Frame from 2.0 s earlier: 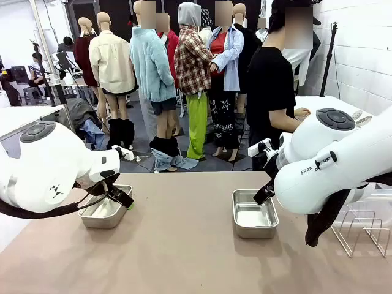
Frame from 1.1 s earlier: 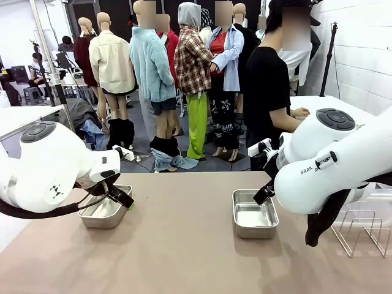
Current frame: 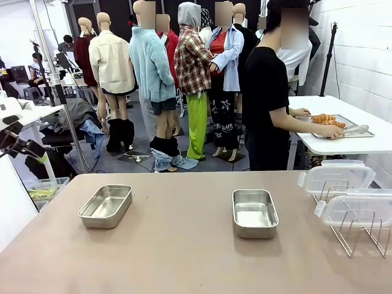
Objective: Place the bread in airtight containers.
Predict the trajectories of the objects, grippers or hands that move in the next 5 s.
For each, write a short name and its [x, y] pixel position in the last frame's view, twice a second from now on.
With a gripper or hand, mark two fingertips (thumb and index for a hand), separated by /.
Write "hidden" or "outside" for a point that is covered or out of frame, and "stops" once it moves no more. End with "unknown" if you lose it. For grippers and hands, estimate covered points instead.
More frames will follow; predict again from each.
metal baking tray: [334, 126] [331, 125] [320, 118] [310, 120] [284, 124] [248, 128] [221, 136] [206, 145] [197, 153] [190, 156] [184, 160]
metal tongs: [345, 130] [344, 131] [323, 124] [299, 127] [257, 126] [214, 128] [183, 133] [164, 142] [148, 148] [141, 152] [133, 157]
croissant: [333, 124] [330, 124] [317, 117] [304, 119] [275, 122] [237, 126] [213, 134] [200, 142] [189, 148] [183, 152] [176, 156]
croissant: [323, 118] [320, 117] [312, 110] [312, 113] [290, 118] [258, 124] [237, 134] [228, 143] [220, 149] [214, 152] [208, 156]
hand on the left: [341, 129]/[344, 135] [337, 129]/[339, 136] [316, 123]/[317, 129] [290, 123]/[290, 129] [252, 122]/[248, 129] [212, 122]/[205, 128] [190, 131]/[179, 131] [176, 139]/[162, 138] [162, 146]/[147, 145] [155, 149]/[139, 150] [147, 153]/[130, 154]
hand on the right: [305, 113]/[310, 114] [305, 112]/[310, 113] [301, 107]/[306, 107] [307, 107]/[313, 108] [292, 112]/[298, 114] [269, 122]/[275, 123] [255, 135]/[261, 136] [250, 142]/[255, 145] [241, 146]/[249, 150] [234, 149]/[243, 153] [227, 151]/[237, 155]

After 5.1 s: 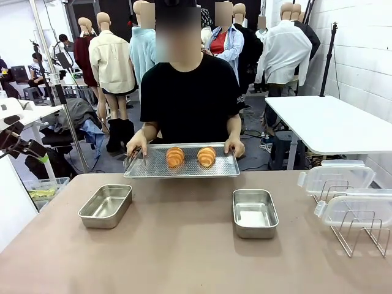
metal baking tray: [183, 160] [186, 159] [195, 155] [203, 151] [205, 150] stops
metal tongs: [132, 157] [136, 156] [146, 151] [155, 146] [157, 145] stops
croissant: [175, 157] [178, 155] [187, 150] [195, 147] [197, 145] stops
croissant: [206, 156] [210, 155] [218, 150] [225, 147] [227, 146] stops
hand on the left: [145, 154]/[129, 155] [149, 153]/[132, 154] [159, 149]/[143, 149] [167, 145]/[151, 145] [169, 143]/[154, 143] stops
hand on the right: [226, 152]/[236, 156] [229, 151]/[239, 155] [237, 148]/[248, 152] [243, 145]/[254, 149] [245, 144]/[256, 148] [245, 144]/[256, 148] [245, 143]/[257, 147] [246, 143]/[257, 146] [245, 143]/[257, 146] stops
robot's left gripper: [45, 160]/[19, 155] [45, 160]/[19, 155] [50, 158]/[25, 152] [73, 144]/[50, 134] [73, 166]/[48, 160] [81, 181]/[56, 178] [84, 183]/[60, 180] [101, 199]/[80, 198] [103, 204]/[83, 201] [104, 205]/[84, 202] [103, 206]/[85, 203]
robot's right gripper: outside outside outside [387, 78]/[349, 89] [321, 137]/[290, 141] [311, 160]/[281, 163] [310, 163]/[279, 165] [289, 190]/[261, 190] [277, 200]/[251, 202] [286, 211]/[259, 211] [284, 215]/[262, 215]

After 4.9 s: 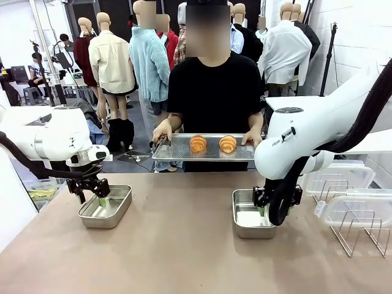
stainless steel container: [106, 206] [105, 207] [105, 207] [105, 207] [105, 207] [105, 205] [102, 190] [96, 171] stops
stainless steel container: [255, 214] [256, 214] [257, 215] [258, 215] [258, 215] [258, 214] [262, 196] [269, 172] [270, 170] stops
metal tongs: [157, 143] [157, 143] [157, 143] [157, 143] [156, 139] [160, 130] [165, 122] [171, 125] [185, 133] [193, 136] [180, 129]
croissant: [197, 143] [197, 143] [197, 143] [197, 143] [195, 143] [196, 144] [196, 146] [197, 146] [198, 147] [203, 148] [190, 137]
hand on the left: [170, 140]/[154, 142] [170, 140]/[154, 142] [170, 140]/[154, 142] [170, 140]/[154, 142] [167, 137]/[153, 139] [166, 126]/[152, 131] [167, 116]/[153, 123] [173, 119]/[159, 126] [184, 124]/[174, 132] [190, 128]/[181, 135] [179, 122]/[172, 130]
hand on the right: [243, 144]/[255, 146] [243, 143]/[255, 146] [243, 142]/[255, 145] [244, 141]/[255, 145] [250, 141]/[254, 145] [250, 142]/[254, 145] stops
robot's left gripper: [104, 205]/[85, 203] [99, 206]/[89, 205] [95, 206]/[94, 205] [94, 206]/[93, 206] [94, 206]/[93, 206] [94, 206]/[93, 206] [94, 190]/[93, 190] [81, 169]/[79, 169] stops
robot's right gripper: [286, 215]/[261, 215] [278, 216]/[268, 216] [274, 217]/[273, 217] [274, 217]/[273, 217] [274, 217]/[273, 217] [274, 217]/[273, 217] [274, 202]/[273, 202] [288, 174]/[287, 174] stops

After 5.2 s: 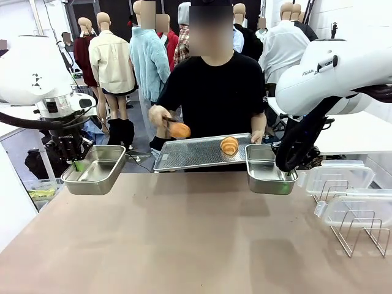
stainless steel container: [94, 170] [94, 170] [94, 170] [94, 170] [94, 170] [94, 170] [94, 170] [95, 172] [104, 190] [111, 205] [113, 211]
metal baking tray: [207, 152] [209, 153] [214, 154] [216, 151] [203, 155] [199, 156] [198, 155] [204, 154] [207, 153] stops
metal tongs: [171, 123] [118, 118] [115, 136] [168, 124] [187, 140] [181, 143] [181, 141] [187, 140] [191, 141] stops
croissant: [179, 130] [113, 126] [94, 171] [94, 171] [94, 171] [94, 171] [94, 171] [94, 173] [102, 191] [110, 206] [112, 212]
croissant: [229, 146] [231, 146] [236, 147] [238, 146] [225, 150] [221, 151] [221, 150] [227, 150] [229, 148] stops
hand on the left: [170, 117]/[165, 126] [115, 109]/[127, 119] [112, 129]/[127, 133] [175, 118]/[162, 124] [187, 135]/[178, 143] [180, 138]/[170, 146] [181, 136]/[171, 145] [187, 135]/[177, 144] [191, 135]/[181, 143] stops
hand on the right: [253, 142]/[258, 144] [254, 142]/[259, 145] [258, 143]/[263, 145] [262, 143]/[267, 145] [249, 145]/[254, 148] [243, 146]/[248, 148] [245, 146]/[250, 148] [252, 144]/[257, 147] [254, 144]/[259, 146] stops
robot's left gripper: [81, 170]/[80, 170] [81, 170]/[80, 170] [81, 170]/[80, 170] [81, 170]/[80, 170] [81, 170]/[80, 170] [81, 170]/[80, 170] [81, 170]/[80, 170] [81, 171]/[80, 171] [91, 192]/[90, 191] [101, 206]/[100, 206] [101, 211]/[99, 211]

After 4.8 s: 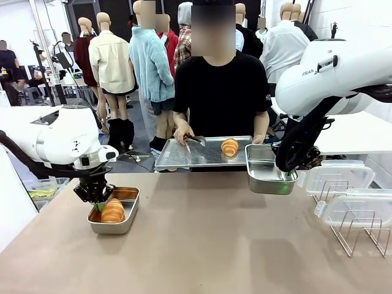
metal baking tray: [208, 152] [207, 151] [208, 152] [208, 153] [209, 153] [211, 153] [212, 154] [212, 153] [215, 153] stops
metal tongs: [192, 142] [193, 142] [194, 142] [195, 142] [196, 141] [211, 137] [219, 138] [223, 138] [231, 136] [239, 135] [213, 126]
croissant: [230, 148] [229, 147] [230, 148] [231, 148] [232, 148] [233, 148] [236, 148] [240, 147] [249, 147] [258, 146] [265, 161]
hand on the left: [193, 136]/[183, 144] [194, 136]/[184, 145] [195, 137]/[185, 145] [195, 136]/[186, 145] [197, 135]/[187, 143] [208, 130]/[202, 140] [214, 129]/[209, 141] [216, 129]/[211, 140] [222, 128]/[216, 140] [228, 127]/[220, 139] [209, 122]/[202, 134]
robot's left gripper: [101, 210]/[100, 210] [100, 212]/[99, 212] [102, 208]/[94, 208] [103, 196]/[86, 196] [75, 174]/[56, 175] [46, 171]/[18, 173] stops

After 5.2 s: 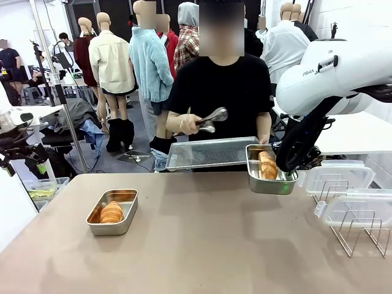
stainless steel container: [271, 169] [271, 169] [271, 169] [269, 171] [268, 173] [265, 183] [260, 198] [256, 208] stops
metal baking tray: [217, 153] [208, 157] [200, 158] [204, 158] [208, 158] [212, 157] [214, 156] [212, 156] [207, 154] stops
metal tongs: [202, 123] [192, 136] [186, 140] [193, 142] [200, 144] [207, 148] [211, 152] [209, 151] [207, 149] stops
croissant: [268, 167] [266, 167] [266, 167] [265, 169] [263, 170] [260, 181] [255, 196] [250, 206] [244, 206] stops
hand on the left: [201, 120]/[195, 132] [190, 131]/[182, 141] [184, 134]/[176, 144] [190, 135]/[182, 144] [197, 136]/[188, 144] [203, 139]/[194, 147] [199, 143]/[190, 151] [167, 146]/[157, 151] stops
hand on the right: [261, 143]/[266, 146] [253, 145]/[258, 148] [243, 147]/[248, 150] [249, 148]/[254, 151] [254, 148]/[259, 151] [256, 148]/[262, 152] [257, 148]/[263, 153] [256, 148]/[262, 152] [252, 146]/[258, 151] stops
robot's right gripper: [288, 174]/[287, 174] [288, 174]/[287, 174] [288, 174]/[287, 174] [288, 174]/[287, 174] [288, 175]/[287, 175] [281, 186]/[280, 186] [277, 202]/[276, 202] [271, 211]/[270, 211] [273, 210]/[264, 209] [279, 206]/[256, 205] [281, 205]/[255, 203]

